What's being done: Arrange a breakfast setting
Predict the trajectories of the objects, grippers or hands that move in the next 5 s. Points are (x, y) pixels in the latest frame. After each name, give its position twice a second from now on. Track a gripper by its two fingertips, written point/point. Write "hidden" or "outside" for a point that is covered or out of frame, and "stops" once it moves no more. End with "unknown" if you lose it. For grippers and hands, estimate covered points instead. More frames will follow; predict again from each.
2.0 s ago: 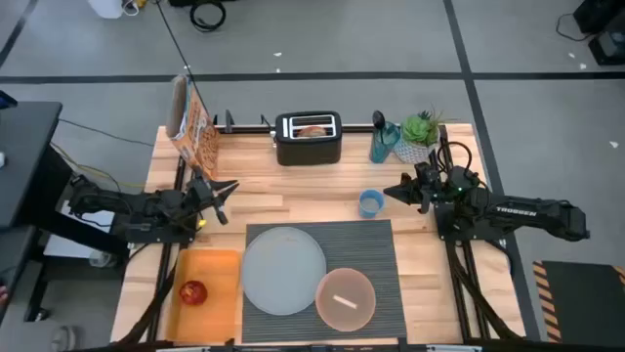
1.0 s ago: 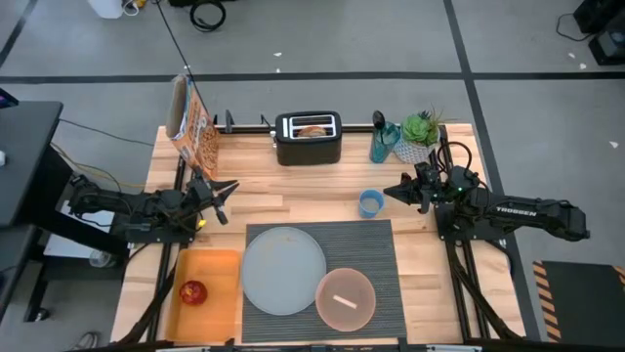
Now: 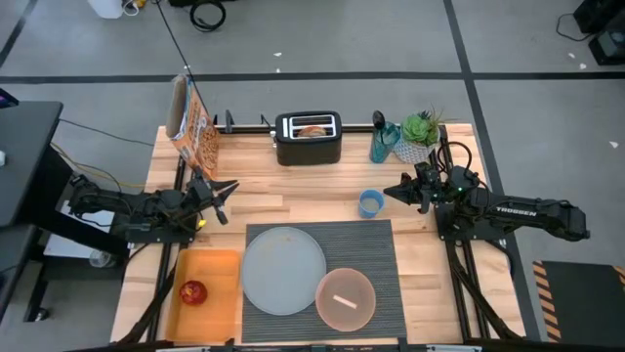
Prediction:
robot's left gripper: (237, 181)/(239, 183) (237, 180)/(238, 182) (239, 183)/(240, 185) (233, 175)/(233, 175) (181, 135)/(181, 136) (161, 125)/(165, 128) (171, 149)/(182, 162) (165, 153)/(182, 161) (176, 163)/(195, 167) (182, 166)/(199, 164) (183, 156)/(202, 155)
robot's right gripper: (383, 190)/(383, 190) (383, 190)/(383, 190) (385, 175)/(385, 175) (403, 149)/(403, 149) (408, 143)/(407, 143) stops

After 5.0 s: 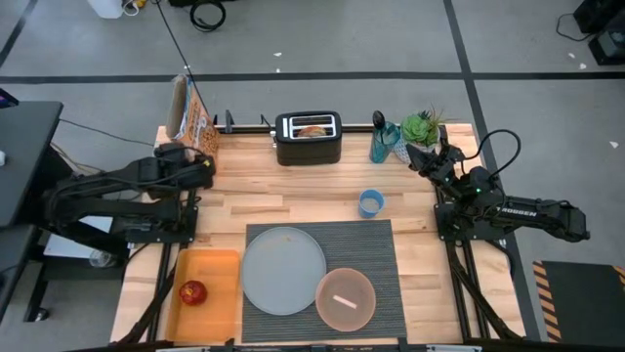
orange Cheerios cereal bag: (195, 132) (195, 132) (198, 132) (197, 132) (196, 130) (189, 114) (220, 110) (264, 164) (276, 212) (282, 239) (292, 251)
robot's left gripper: (183, 156)/(202, 155) (192, 167)/(210, 163) (198, 164)/(213, 162) (199, 167)/(210, 165) (201, 165)/(203, 165) (194, 152)/(194, 152) (216, 142)/(216, 142) (226, 178)/(226, 178) (231, 215)/(231, 215) (237, 237)/(237, 237) (249, 241)/(249, 241)
robot's right gripper: (406, 145)/(406, 145) (406, 146)/(405, 146) (406, 146)/(405, 146) (405, 146)/(405, 146) (405, 146)/(405, 146) (405, 147)/(405, 147) (400, 152)/(399, 152) (389, 161)/(389, 161) (386, 163)/(386, 163) (361, 199)/(361, 199) (344, 220)/(344, 218)

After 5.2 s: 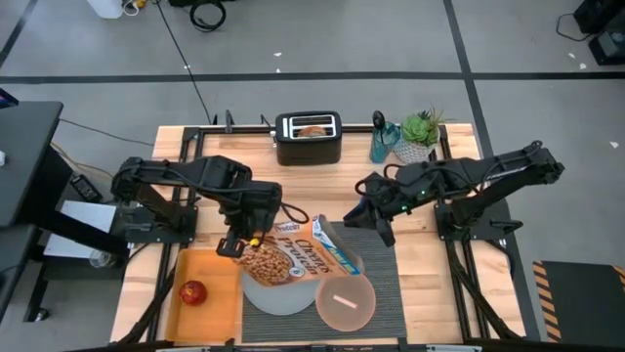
robot's left gripper: (251, 240)/(251, 240) (257, 234)/(256, 234) (257, 232)/(257, 232) (257, 232)/(257, 233) (257, 231)/(255, 238) (253, 221)/(250, 235) (238, 215)/(239, 229) (234, 224)/(230, 245) (246, 218)/(244, 240) (247, 237)/(236, 257) (252, 236)/(242, 258)
robot's right gripper: (345, 225)/(344, 220) (341, 230)/(341, 219) (334, 233)/(335, 223) (329, 233)/(329, 233) (329, 235)/(329, 235) stops

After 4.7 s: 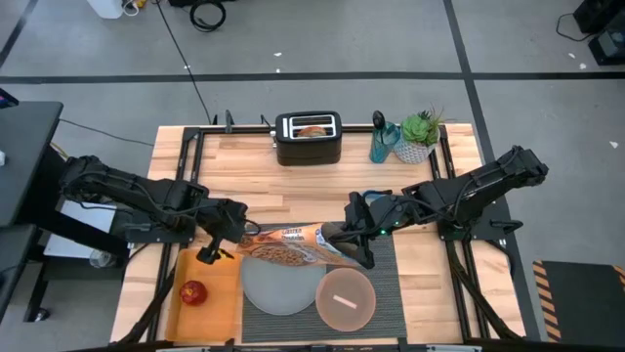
orange Cheerios cereal bag: (299, 245) (299, 245) (300, 245) (301, 246) (300, 248) (293, 251) (286, 254) (283, 263) (283, 274) (283, 277) (282, 281)
robot's left gripper: (249, 237)/(236, 258) (254, 235)/(245, 257) (260, 236)/(254, 259) (262, 240)/(258, 257) (253, 239)/(250, 250) (240, 238)/(237, 250) (233, 241)/(230, 253) (229, 249)/(226, 261) (231, 259)/(229, 270) (228, 267)/(229, 277) (227, 274)/(230, 282)
robot's right gripper: (330, 239)/(330, 239) (330, 239)/(330, 239) (328, 237)/(328, 237) (328, 237)/(328, 237) (329, 245)/(329, 241) (348, 236)/(346, 229) (363, 216)/(362, 209) (372, 214)/(371, 207) stops

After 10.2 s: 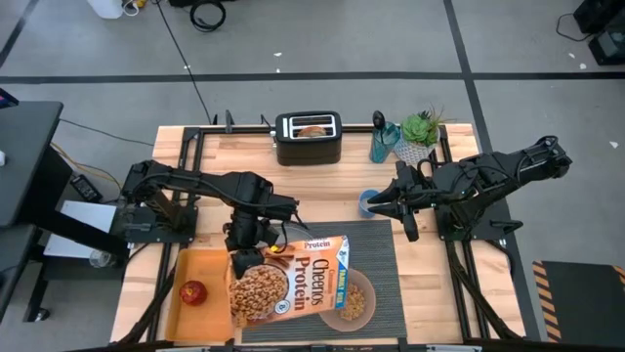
robot's left gripper: (235, 272)/(238, 279) (235, 271)/(239, 278) (239, 267)/(243, 275) (236, 272)/(241, 280) (235, 275)/(239, 283) (234, 278)/(239, 287) (240, 275)/(244, 283) (242, 273)/(245, 282) (242, 273)/(245, 282) (246, 266)/(247, 275) (243, 270)/(245, 279)

